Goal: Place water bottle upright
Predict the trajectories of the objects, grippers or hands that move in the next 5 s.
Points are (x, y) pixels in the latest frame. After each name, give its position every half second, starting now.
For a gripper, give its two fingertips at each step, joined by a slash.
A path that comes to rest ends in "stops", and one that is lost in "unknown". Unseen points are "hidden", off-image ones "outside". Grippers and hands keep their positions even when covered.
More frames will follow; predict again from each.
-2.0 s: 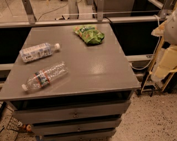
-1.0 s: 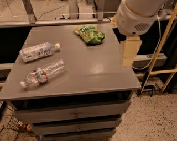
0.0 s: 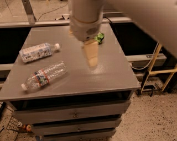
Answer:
clear water bottle with red-edged label: (46, 76) (46, 76) (46, 76) (46, 76) (46, 76) (46, 76) (46, 76) (47, 76) (46, 72) (48, 65) (52, 58)
robot gripper with yellow fingers: (93, 68)/(71, 35) (73, 70)/(48, 44) (59, 74)/(35, 50) (56, 83)/(32, 56) (53, 90)/(30, 61) (50, 95)/(28, 66) (47, 96)/(29, 70) (44, 92)/(34, 75) (42, 87)/(35, 74) (43, 78)/(37, 66) (45, 69)/(41, 55)

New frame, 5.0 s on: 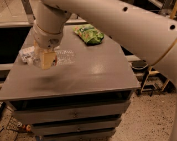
clear water bottle with red-edged label: (52, 58) (50, 61) (51, 62) (58, 60) (62, 57) (65, 53) (67, 48) (69, 47) (71, 50) (73, 52) (74, 53)
robot gripper with yellow fingers: (45, 69)/(41, 55) (43, 71)/(39, 56) (43, 71)/(40, 56) (47, 68)/(44, 52) (50, 63)/(49, 47) (53, 56)/(54, 40) (56, 50)/(59, 34) (57, 45)/(63, 32) (61, 46)/(67, 35) (63, 48)/(70, 38) (64, 48)/(71, 38)

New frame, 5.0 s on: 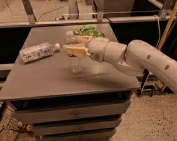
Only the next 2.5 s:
robot gripper with yellow fingers: (64, 48)/(71, 38) (64, 48)/(71, 38) (65, 48)/(71, 39) (65, 47)/(73, 37) (64, 53)/(80, 35) (63, 58)/(85, 33)

